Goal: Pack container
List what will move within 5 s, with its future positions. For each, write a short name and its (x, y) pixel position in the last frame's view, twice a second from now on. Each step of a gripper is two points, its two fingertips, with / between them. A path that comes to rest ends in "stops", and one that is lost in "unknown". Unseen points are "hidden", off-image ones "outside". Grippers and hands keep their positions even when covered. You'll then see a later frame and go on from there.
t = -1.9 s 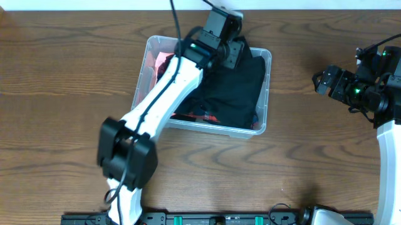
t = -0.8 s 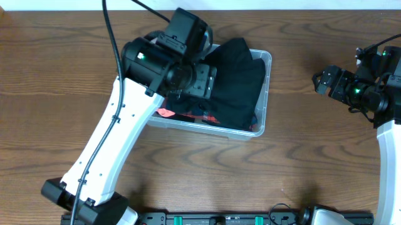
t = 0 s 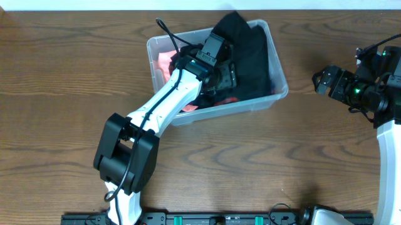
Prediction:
clear plastic bin: (216, 71) (217, 70) (214, 80) stops
black garment: (226, 65) (227, 64) (223, 75) stops
robot's left gripper: (220, 78)/(241, 74) (215, 99)/(237, 98) (201, 106)/(222, 109) (160, 84)/(198, 88) (93, 123)/(139, 122) (52, 136)/(99, 125) (76, 131)/(115, 122) (101, 132)/(134, 127) (104, 126)/(135, 121) stops

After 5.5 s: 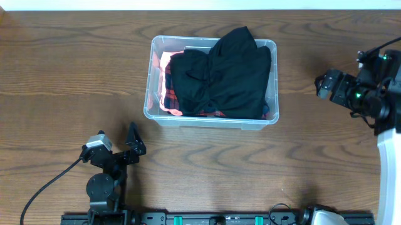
robot's right gripper: (319, 79)/(350, 92) (309, 91)/(352, 84) (303, 122)/(344, 117) (298, 126)/(337, 122) (296, 126)/(334, 121) (293, 129)/(328, 124) stops

